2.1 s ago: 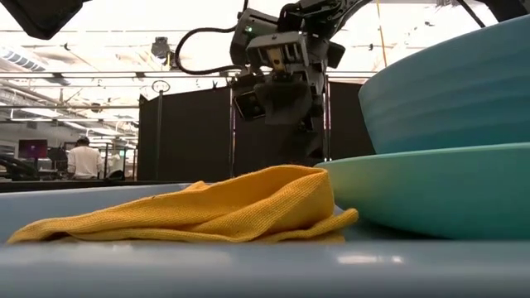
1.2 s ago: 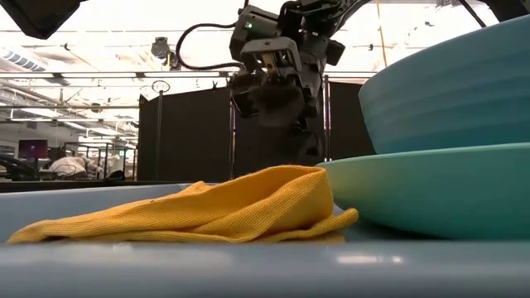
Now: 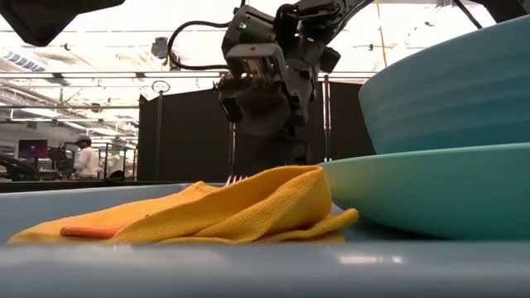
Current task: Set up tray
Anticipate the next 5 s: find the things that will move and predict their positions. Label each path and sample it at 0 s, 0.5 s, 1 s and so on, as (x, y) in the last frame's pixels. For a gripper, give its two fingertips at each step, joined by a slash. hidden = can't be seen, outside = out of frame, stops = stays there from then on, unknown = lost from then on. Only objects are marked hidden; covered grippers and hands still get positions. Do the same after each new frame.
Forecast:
robot's left gripper: outside outside (127, 10)/outside (127, 11)/outside (128, 10)/outside (128, 9)/outside (131, 12)/outside (126, 16)/outside stops
robot's right gripper: (245, 168)/(256, 184) (233, 162)/(246, 181) (208, 155)/(220, 176) (219, 93)/(227, 118) (282, 78)/(289, 92) (317, 128)/(325, 135) (344, 159)/(350, 161) (349, 158)/(354, 160) (366, 175)/(370, 177) (368, 178)/(371, 180) (369, 192)/(371, 193)

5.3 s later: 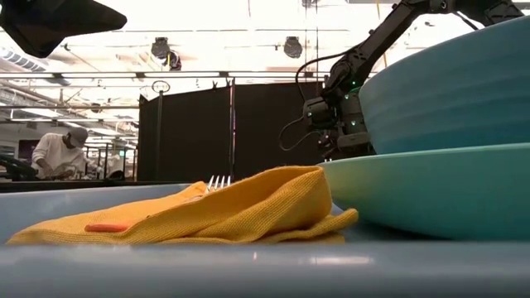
orange-handled spoon: hidden hidden hidden hidden hidden (345, 156) (341, 128) (316, 84) (253, 51) (235, 92) (231, 127)
robot's left gripper: (129, 22)/outside (129, 23)/outside (128, 29)/outside (127, 29)/outside (127, 30)/outside (127, 36)/outside (126, 38)/outside (93, 7)/outside (3, 11)/outside outside outside
robot's right gripper: (365, 192)/(367, 192) (360, 192)/(362, 192) (349, 191)/(351, 192) (342, 191)/(345, 191) (344, 191)/(344, 191) (340, 164)/(340, 164) (333, 130)/(333, 130) (289, 89)/(289, 89) (234, 79)/(234, 79) (234, 87)/(234, 87) (240, 164)/(240, 164)

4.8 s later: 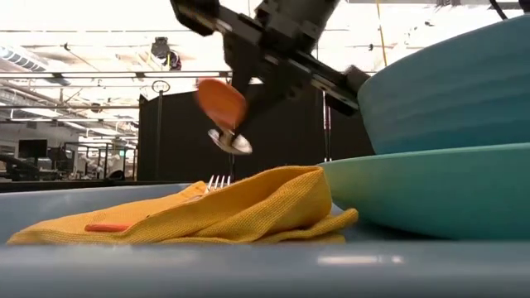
orange-handled spoon: (224, 116) (240, 144) (168, 86) (121, 97) (123, 123) (168, 136) (214, 142) (246, 149) (225, 178) (229, 200) (218, 193)
blue ribbed bowl: (467, 101) (451, 94) (464, 99) (464, 99) (467, 99) (478, 100) (492, 101) stops
robot's right gripper: (230, 145)/(230, 145) (247, 167)/(247, 167) (190, 115)/(190, 115) (139, 119)/(139, 119) (174, 156)/(174, 156) (205, 174)/(205, 174) (225, 171)/(225, 171) (252, 174)/(252, 174) (242, 193)/(242, 193) (247, 204)/(247, 204) (237, 200)/(237, 200)

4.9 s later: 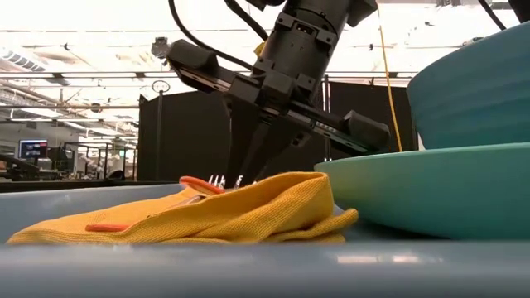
robot's left gripper: outside outside outside outside outside (38, 5)/outside outside outside (156, 40)/outside (153, 59)/(119, 8) (153, 64)/(119, 15)
robot's right gripper: (236, 200)/(236, 200) (236, 212)/(242, 215) (221, 189)/(235, 197) (216, 136)/(228, 144) (201, 46)/(209, 55) (238, 24)/(243, 30) (309, 67)/(313, 69) (352, 114)/(356, 115) (385, 141)/(392, 141) (406, 162)/(413, 162) (417, 180)/(423, 180)

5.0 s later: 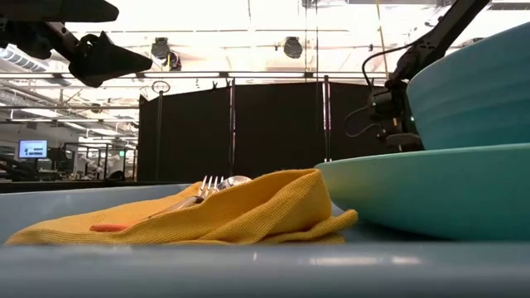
cream-handled knife: hidden hidden hidden hidden hidden (386, 147) (362, 126) (344, 102) (303, 99) (293, 108) (293, 125)
robot's left gripper: (153, 64)/(119, 15) (153, 65)/(119, 17) (152, 65)/(115, 14) (151, 65)/(113, 13) (151, 65)/(112, 13) (150, 70)/(112, 22) (147, 75)/(111, 19) (138, 76)/(81, 8) (133, 94)/(81, 42) (133, 96)/(79, 48) (125, 103)/(63, 53)
robot's right gripper: (417, 180)/(423, 180) (420, 188)/(426, 187) (420, 190)/(426, 189) (418, 190)/(420, 189) (402, 176)/(404, 176) (388, 148)/(391, 148) (361, 125)/(365, 127) (340, 101)/(343, 104) (299, 102)/(303, 106) (281, 108)/(287, 113) (284, 133)/(291, 138)

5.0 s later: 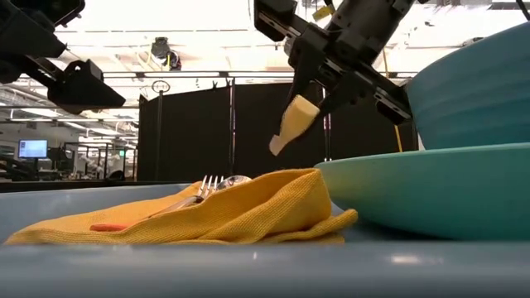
cream-handled knife: (293, 125) (277, 123) (283, 125) (304, 155) (330, 142) (292, 147) (289, 153) (285, 159) hidden hidden hidden
blue ribbed bowl: (492, 101) (498, 100) (510, 99) (524, 99) stops
green plate: (455, 190) (455, 190) (455, 190) (469, 190) stops
robot's left gripper: (125, 103)/(63, 53) (124, 105)/(62, 55) (119, 105)/(52, 52) (119, 105)/(51, 54) (119, 108)/(53, 61) (120, 109)/(55, 63) (115, 109)/(45, 62) (115, 110)/(45, 64) (113, 113)/(44, 68) stops
robot's right gripper: (284, 133)/(291, 138) (268, 138)/(277, 143) (276, 142)/(285, 148) (292, 168)/(302, 173) (316, 154)/(326, 157) (293, 163)/(303, 165) (277, 158)/(287, 161) (280, 176)/(292, 179) (275, 186)/(287, 189) (242, 176)/(294, 192) (226, 163)/(271, 180)

